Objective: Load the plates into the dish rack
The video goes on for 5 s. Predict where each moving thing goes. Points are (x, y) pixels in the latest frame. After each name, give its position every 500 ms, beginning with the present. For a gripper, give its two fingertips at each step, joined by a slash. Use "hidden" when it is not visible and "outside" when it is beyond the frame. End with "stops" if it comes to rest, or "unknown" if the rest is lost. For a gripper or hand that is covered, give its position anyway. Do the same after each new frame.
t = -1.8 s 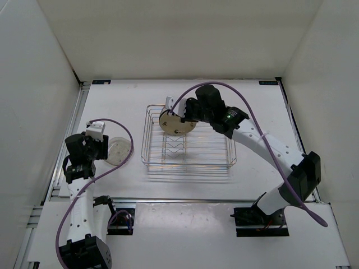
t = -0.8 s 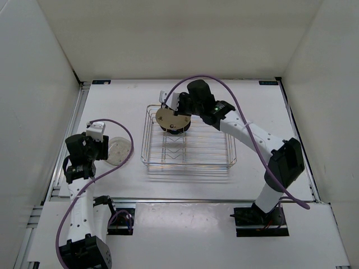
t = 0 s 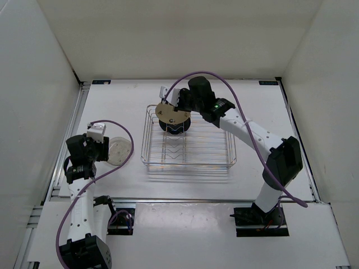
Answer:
beige patterned plate: (173, 112) (174, 113) (174, 115) (175, 122) (173, 128) stops
robot's left gripper: (97, 146)/(108, 148) (97, 146)/(108, 148) (97, 146)/(108, 148) (97, 146)/(108, 148) (97, 146)/(108, 148) (97, 146)/(108, 148) (97, 146)/(108, 148) (95, 146)/(108, 149) (80, 146)/(93, 143) (89, 145)/(98, 142) (97, 145)/(104, 143)
robot's right gripper: (176, 99)/(176, 99) (177, 100)/(177, 100) (177, 101)/(177, 101) (177, 110)/(177, 110) (174, 119)/(174, 119) (174, 120)/(174, 119) (175, 120)/(176, 116) (186, 97)/(192, 78) (244, 101)/(261, 87) (247, 121)/(264, 113) (248, 120)/(265, 113)

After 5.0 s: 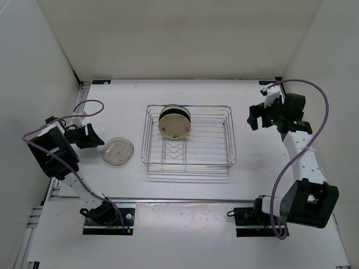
clear glass plate: (118, 151) (118, 151) (118, 151) (118, 151) (119, 155) (103, 125) (130, 97) (161, 95) (172, 112) (175, 120) (175, 123)
robot's left gripper: (97, 145)/(104, 143) (103, 144)/(108, 143) (104, 150)/(108, 149) (106, 152)/(109, 152) (107, 155)/(107, 155) (89, 125)/(89, 125) (116, 82)/(116, 82) (148, 79)/(148, 79) (168, 100)/(168, 100) (167, 104)/(167, 104) (167, 107)/(167, 107)
robot's right gripper: (248, 120)/(265, 113) (250, 120)/(268, 114) (252, 119)/(269, 113) (254, 118)/(272, 113) (255, 118)/(272, 113) (255, 119)/(272, 114) (254, 123)/(270, 118) stops

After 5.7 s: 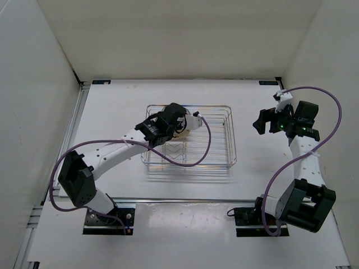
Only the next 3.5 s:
clear glass plate: (175, 127) (175, 127) (175, 131) stops
robot's left gripper: (167, 112)/(167, 112) (167, 113)/(167, 113) (171, 119)/(171, 119) (172, 125)/(172, 125) (172, 123)/(173, 130) (171, 118)/(173, 129) (122, 76)/(137, 89) (102, 127)/(119, 130)
robot's right gripper: (254, 123)/(270, 118) (254, 123)/(270, 118) (255, 123)/(272, 118) (257, 123)/(274, 118) (258, 122)/(275, 118) (258, 123)/(275, 118) (264, 124)/(283, 120) (259, 123)/(280, 120)

